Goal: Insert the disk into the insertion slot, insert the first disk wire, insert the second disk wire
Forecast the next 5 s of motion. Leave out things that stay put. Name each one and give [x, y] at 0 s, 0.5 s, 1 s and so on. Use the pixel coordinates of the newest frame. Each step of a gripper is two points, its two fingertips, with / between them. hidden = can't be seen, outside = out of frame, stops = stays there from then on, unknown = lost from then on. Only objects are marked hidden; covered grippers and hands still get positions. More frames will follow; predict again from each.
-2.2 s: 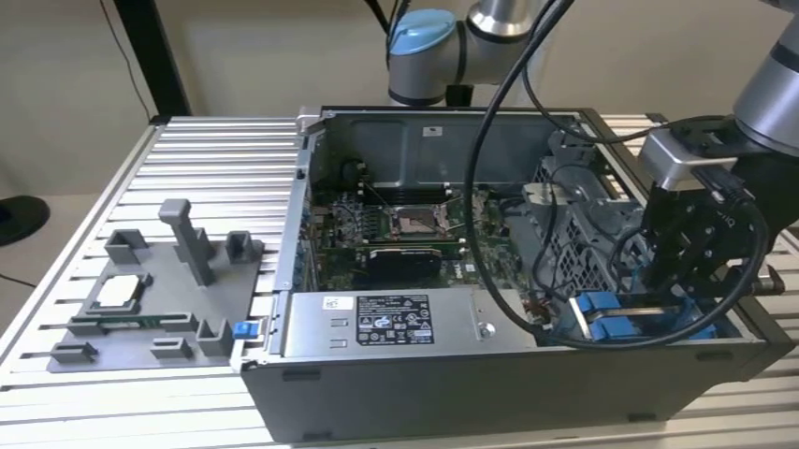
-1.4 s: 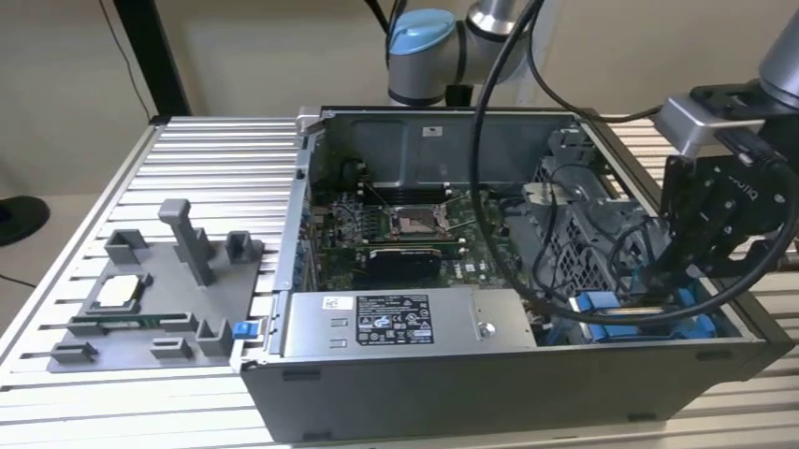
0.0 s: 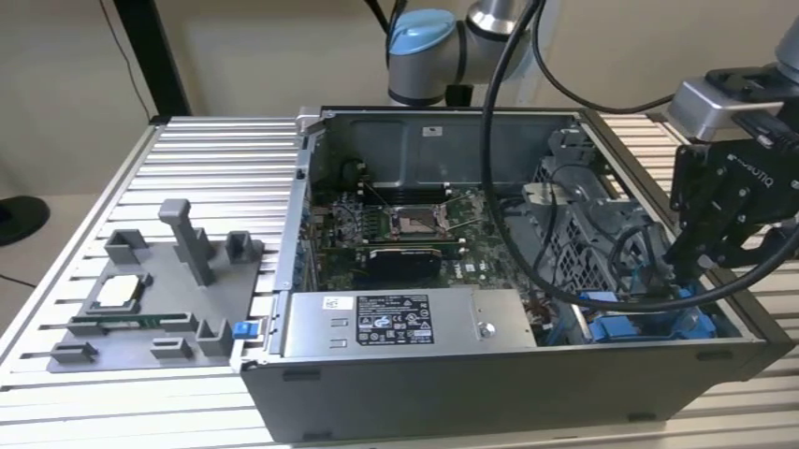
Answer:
gripper: [681, 267]/[681, 267] [671, 229]/[720, 291] [674, 223]/[731, 293] [675, 221]/[732, 290] [669, 219]/[725, 287] [668, 221]/[723, 289] [668, 222]/[722, 290] [667, 222]/[721, 290] [667, 222]/[721, 291] [667, 222]/[721, 291] [682, 258]/[689, 267]

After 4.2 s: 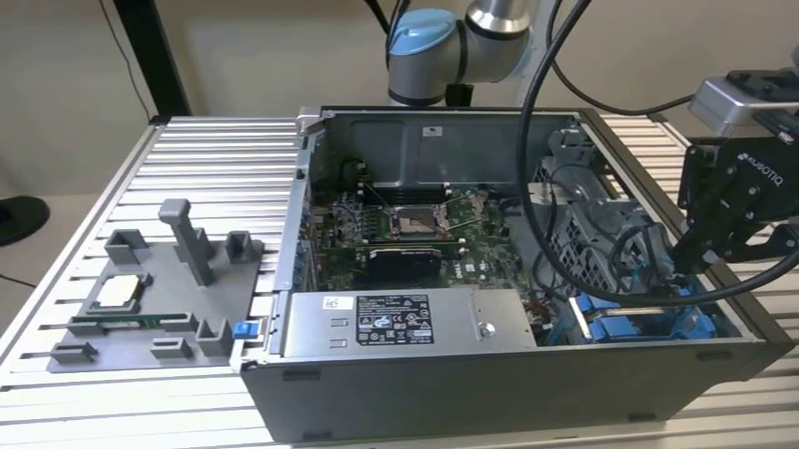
gripper: [667, 222]/[721, 291] [667, 222]/[721, 291] [684, 263]/[684, 263] [684, 263]/[684, 263] [670, 228]/[716, 287] [668, 221]/[720, 289] [669, 219]/[722, 288] [670, 220]/[723, 288] [672, 221]/[724, 290] [671, 224]/[723, 292] [674, 228]/[727, 298]

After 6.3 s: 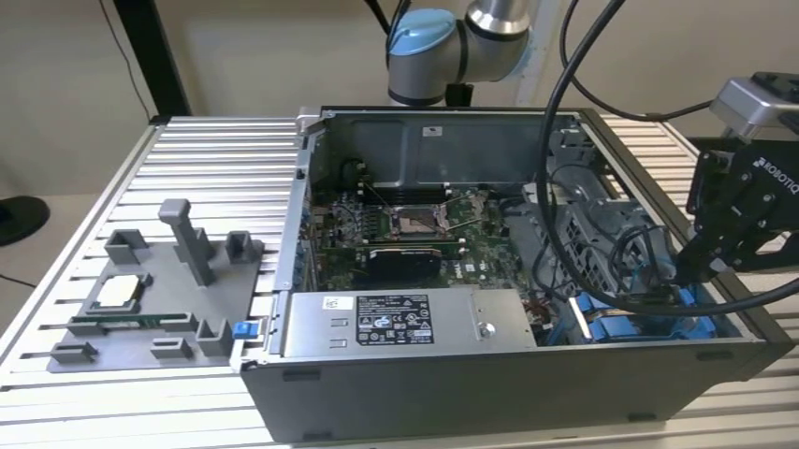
black disk cable with connector: [639, 254] [639, 254] [639, 254] [639, 254] [639, 254] [639, 254] [640, 253] [642, 248] [645, 241] [647, 235] [647, 232]
gripper: [673, 229]/[726, 299] [673, 229]/[726, 299] [673, 229]/[726, 299] [688, 270]/[688, 270] [688, 269]/[688, 269] [687, 269]/[687, 269] [687, 268]/[687, 268] [689, 262]/[689, 262] [694, 253]/[694, 253] [698, 244]/[698, 244] [700, 238]/[700, 238]

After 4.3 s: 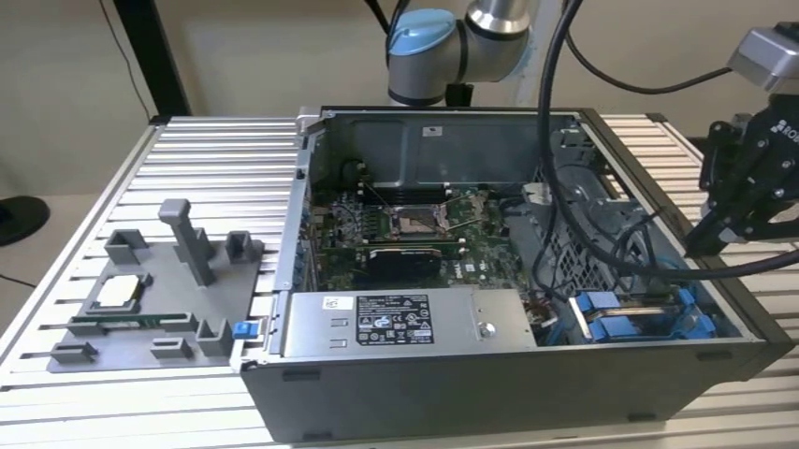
black disk cable with connector: [647, 237] [647, 233] [645, 230] [639, 229] [633, 228] [626, 227] [621, 227] [622, 230] [624, 232] stops
gripper: [697, 247]/[697, 247] [700, 240]/[700, 240] [697, 236]/[697, 236] [690, 236]/[690, 236] [677, 236]/[677, 236] [665, 237]/[665, 237] [655, 239]/[655, 239] [660, 242]/[660, 242] [659, 248]/[659, 248] stops

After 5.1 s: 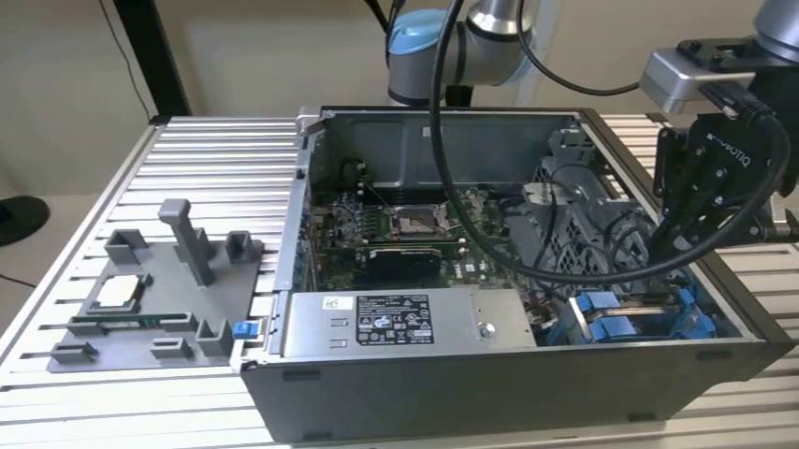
gripper: [661, 253]/[661, 253] [660, 254]/[660, 254] [658, 257]/[658, 257] [656, 259]/[656, 259] [655, 261]/[655, 261] [655, 262]/[655, 262] [652, 265]/[652, 265] [651, 269]/[651, 269] [651, 274]/[651, 274] stops

